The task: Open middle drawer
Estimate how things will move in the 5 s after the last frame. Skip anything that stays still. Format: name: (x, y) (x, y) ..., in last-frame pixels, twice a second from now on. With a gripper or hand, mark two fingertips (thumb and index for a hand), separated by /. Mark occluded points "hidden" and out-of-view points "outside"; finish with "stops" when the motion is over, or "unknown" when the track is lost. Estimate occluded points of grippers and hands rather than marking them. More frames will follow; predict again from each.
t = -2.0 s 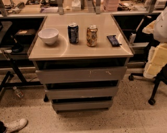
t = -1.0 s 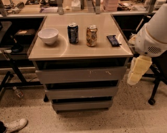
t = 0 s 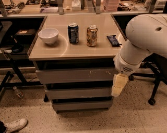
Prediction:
robot gripper: (115, 96)/(113, 94) (105, 105)/(103, 103) (99, 111)/(97, 109) (95, 114)/(93, 112) (91, 114)/(90, 112) (88, 115)/(87, 113) (85, 110)/(84, 108) (84, 110)/(84, 108) (84, 109)/(84, 107) stops
human hand: outside (0, 100)/(1, 109) (3, 98)/(4, 108) outside outside (0, 92)/(3, 102) outside (2, 102)/(3, 113) outside outside outside

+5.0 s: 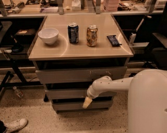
gray wooden drawer: (82, 84) (82, 85) (82, 85) (82, 85) (82, 86) (82, 86) (82, 87) (82, 88) (82, 89) (82, 91) (82, 92)
robot gripper: (85, 108)/(84, 106) (85, 105)/(84, 103) (86, 102)/(85, 100) (87, 101)/(85, 99) (87, 99)/(86, 97) (88, 98)/(86, 96) (87, 98)/(86, 96) (88, 99)/(86, 97) (88, 101)/(86, 98) (89, 102)/(87, 100) (90, 104)/(88, 101)

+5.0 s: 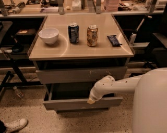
gray wooden drawer: (82, 92) (82, 92) (82, 92) (83, 93) (83, 94) (83, 95) (83, 96) (83, 97) (83, 98) (83, 99) (83, 99)
robot gripper: (90, 104)/(88, 101) (90, 104)/(88, 102) (91, 105)/(88, 103) (91, 106)/(88, 104) (91, 107)/(89, 105) (92, 109)/(90, 106) (92, 109)/(90, 107) (92, 111)/(90, 108) (93, 112)/(90, 110) (93, 113)/(90, 111) (93, 115)/(91, 112)

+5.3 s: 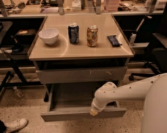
robot gripper: (93, 115)/(91, 113) (96, 121)/(93, 118) (98, 126)/(95, 123) (100, 130)/(96, 127) (100, 130)/(96, 127) (100, 130)/(96, 127) (97, 132)/(95, 131) (95, 132)/(93, 132) (94, 132)/(92, 132) (91, 132)/(89, 131) (91, 131)/(89, 128)

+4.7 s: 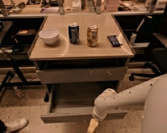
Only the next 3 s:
gray wooden drawer: (83, 101) (83, 103) (83, 104) (83, 105) (83, 106) (84, 107) (84, 109)
robot gripper: (89, 132)/(88, 131) (92, 130)/(90, 127) (95, 126)/(92, 123) (97, 124)/(94, 121) (97, 126)/(94, 122) (98, 128)/(94, 125) (98, 131)/(95, 127)

